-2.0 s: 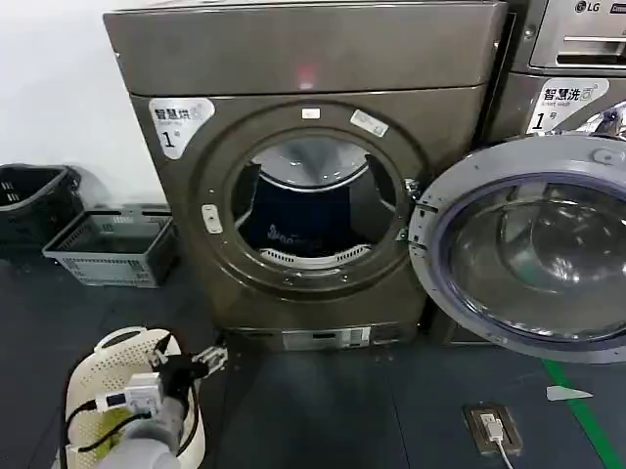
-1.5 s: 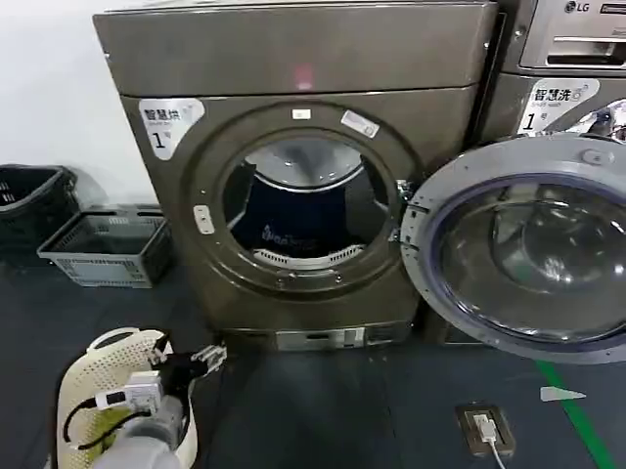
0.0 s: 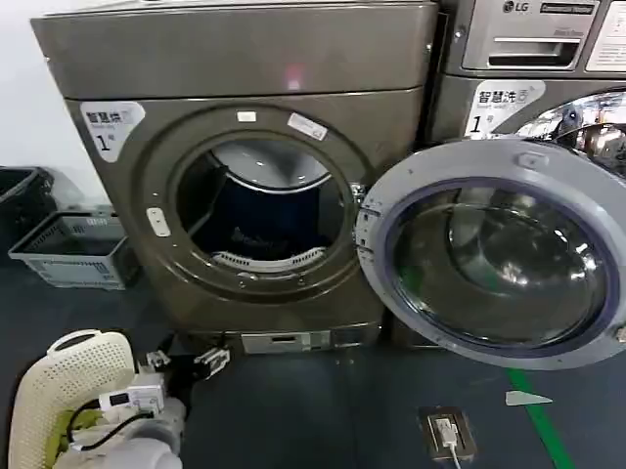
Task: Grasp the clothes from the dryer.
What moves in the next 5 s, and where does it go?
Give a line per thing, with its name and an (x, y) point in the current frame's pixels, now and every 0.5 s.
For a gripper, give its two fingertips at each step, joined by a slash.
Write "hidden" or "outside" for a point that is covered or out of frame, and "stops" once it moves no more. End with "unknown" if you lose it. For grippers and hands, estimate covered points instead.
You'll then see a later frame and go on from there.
dark navy garment: (263, 223) (256, 224) (250, 226) (244, 228) (243, 238) (242, 247) (239, 259) (235, 271) (229, 286) (222, 303) (219, 312)

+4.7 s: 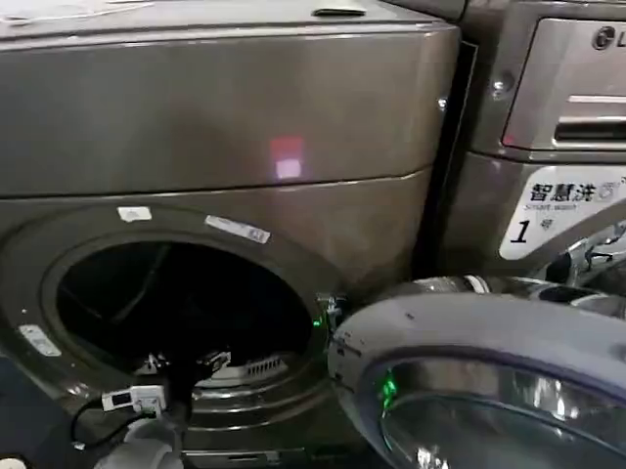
dark navy garment: (219, 310) (218, 314) (218, 318) (217, 321) stops
left gripper: (174, 336)/(225, 334) (177, 317)/(222, 316) (180, 298)/(219, 298) (183, 279)/(217, 280) (191, 272)/(219, 279) (192, 289)/(221, 301) (184, 305)/(216, 312) (179, 315)/(212, 322) (180, 322)/(211, 329) (182, 326)/(210, 332) (186, 329)/(209, 334)

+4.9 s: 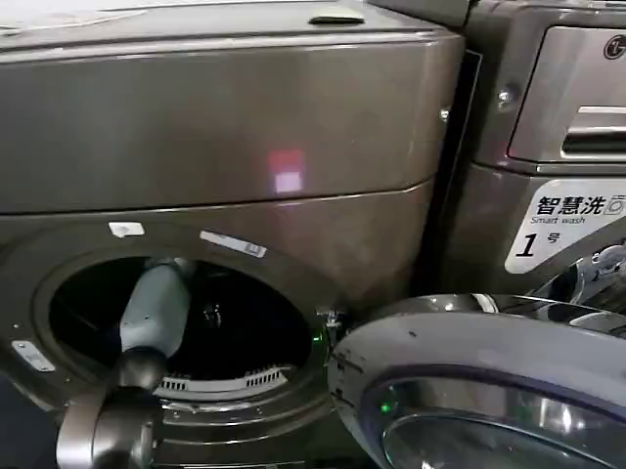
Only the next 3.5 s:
dark navy garment: (217, 324) (217, 324) (217, 323) (224, 318) (229, 309) (227, 304) stops
left gripper: (184, 329)/(209, 335) (193, 327)/(209, 331) (202, 325)/(208, 327) (220, 303)/(226, 305) (231, 271)/(237, 274) (226, 255)/(232, 257) (219, 245)/(224, 246) (216, 244)/(222, 245)

